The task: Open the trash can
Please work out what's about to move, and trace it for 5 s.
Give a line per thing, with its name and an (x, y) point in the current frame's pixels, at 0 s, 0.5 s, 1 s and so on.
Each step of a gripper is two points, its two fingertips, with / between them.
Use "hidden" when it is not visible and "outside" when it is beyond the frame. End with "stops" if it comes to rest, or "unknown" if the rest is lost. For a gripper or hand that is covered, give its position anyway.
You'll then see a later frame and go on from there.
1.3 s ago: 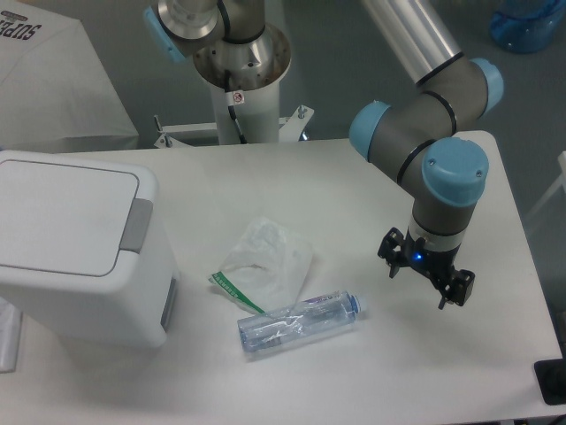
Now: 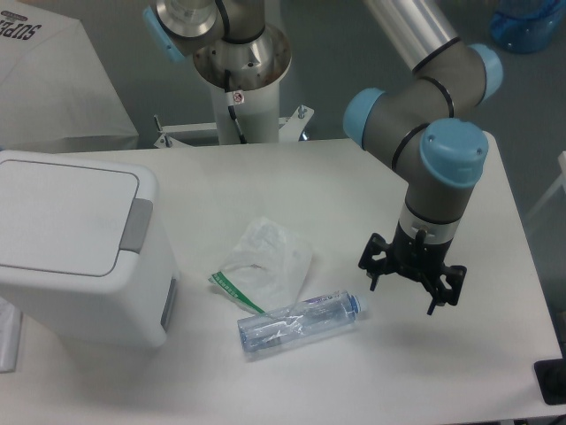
white trash can lid: (62, 217) (62, 217) (62, 217) (62, 217) (62, 217) (62, 217) (32, 182) (7, 171) (6, 184) stops
gripper: (429, 310)/(376, 288) (420, 309)/(359, 292) (373, 301)/(304, 285) (271, 273)/(204, 251) (227, 252)/(162, 229) (212, 256)/(148, 232) (203, 257)/(142, 232) (203, 257)/(140, 231) (333, 290)/(267, 273) (436, 313)/(379, 292) (440, 311)/(392, 281)

